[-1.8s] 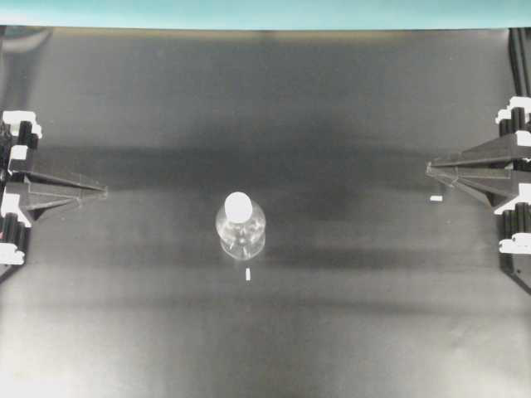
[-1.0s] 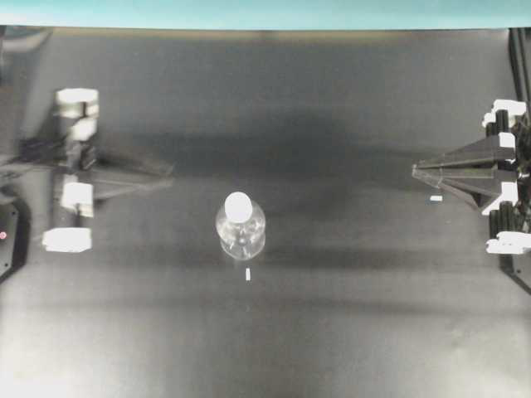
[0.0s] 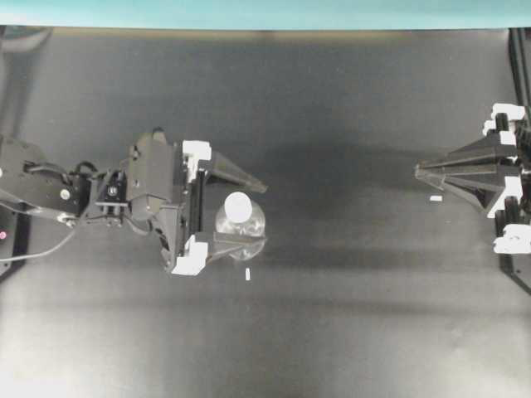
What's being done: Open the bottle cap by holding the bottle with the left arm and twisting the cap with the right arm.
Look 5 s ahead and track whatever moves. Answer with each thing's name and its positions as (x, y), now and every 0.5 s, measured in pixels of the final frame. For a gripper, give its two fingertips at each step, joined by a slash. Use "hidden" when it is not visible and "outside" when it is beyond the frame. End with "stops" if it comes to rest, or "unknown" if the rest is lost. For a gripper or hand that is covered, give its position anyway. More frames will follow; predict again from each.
robot's left gripper: (276, 172)/(274, 236) (271, 194)/(270, 250) (269, 204)/(269, 249) (269, 210)/(268, 253) (270, 210)/(269, 254) (274, 209)/(273, 253) (274, 209)/(273, 253) (273, 210)/(272, 254) stops
robot's right gripper: (425, 175)/(425, 168) (425, 176)/(425, 168) (415, 183)/(415, 177) (378, 215)/(389, 171) (282, 225)/(304, 168) (240, 234)/(250, 175) (239, 233)/(245, 184) (247, 224)/(247, 194) (257, 222)/(241, 195) (265, 219)/(244, 195) (267, 232)/(236, 187)

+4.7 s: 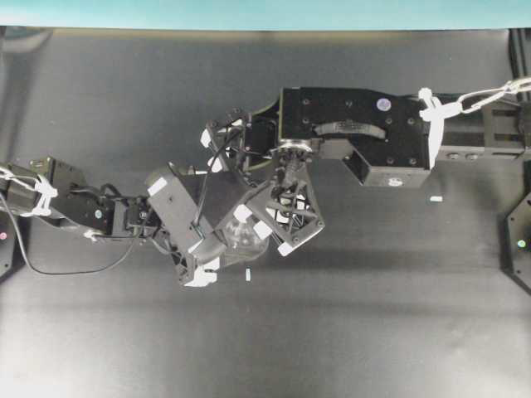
robot's left gripper: (271, 212)/(270, 256) (270, 213)/(269, 256) (269, 215)/(268, 258) (269, 216)/(267, 259) (269, 217)/(267, 260) (269, 217)/(267, 260) (269, 217)/(267, 260) (268, 219)/(267, 262) (268, 221)/(267, 264) stops
robot's right gripper: (264, 220)/(246, 195) (258, 235)/(229, 181) (210, 214)/(244, 159) (213, 262)/(251, 213) (224, 235)/(263, 191) (235, 229)/(261, 200) (244, 223)/(258, 198) (254, 226)/(249, 197) (257, 214)/(240, 188) (260, 215)/(244, 189) (264, 224)/(239, 169)

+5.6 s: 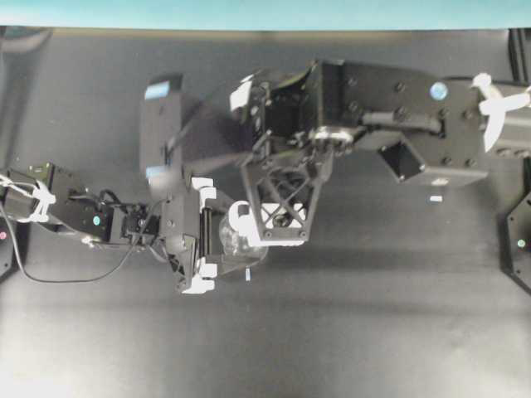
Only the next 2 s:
robot's right gripper: (252, 219)/(247, 148) (247, 216)/(271, 149) (245, 218)/(269, 152) (268, 231)/(290, 168) (286, 232)/(307, 174)

